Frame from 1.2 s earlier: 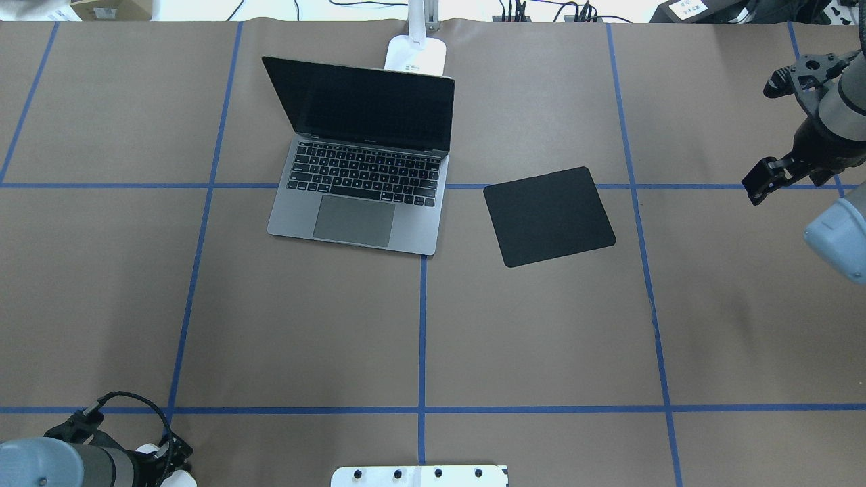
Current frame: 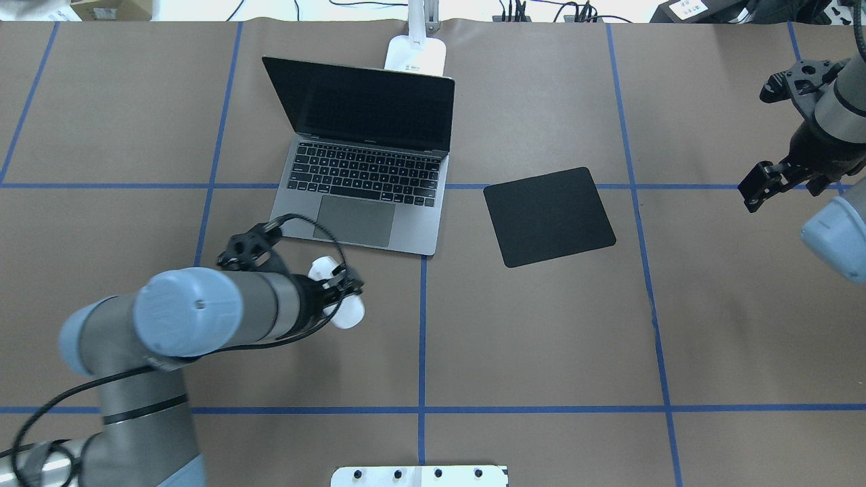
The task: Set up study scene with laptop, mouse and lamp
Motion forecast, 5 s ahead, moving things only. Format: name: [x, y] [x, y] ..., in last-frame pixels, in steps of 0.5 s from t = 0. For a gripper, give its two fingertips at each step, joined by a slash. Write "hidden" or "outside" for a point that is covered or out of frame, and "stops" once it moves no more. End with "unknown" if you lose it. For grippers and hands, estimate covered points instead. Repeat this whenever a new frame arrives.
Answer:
white computer mouse: [337, 292] [411, 241] [475, 214] [513, 207] [509, 220] stops
robot's left gripper: [325, 313]/[353, 292] [401, 258]/[430, 240] [462, 231]/[492, 214] [498, 226]/[528, 211] [500, 236]/[532, 222] [509, 241]/[560, 222] [407, 271]/[463, 256] [318, 231]/[377, 218] [196, 176]/[258, 172] [82, 146]/[147, 150] outside
robot's right gripper: [751, 207]/[809, 192] [754, 215]/[812, 200] [751, 215]/[810, 202] [750, 214]/[808, 200] [749, 214]/[807, 200] [750, 205]/[808, 192] [760, 185]/[821, 174] [771, 169]/[833, 160] [799, 162]/[861, 156] [849, 149]/outside outside

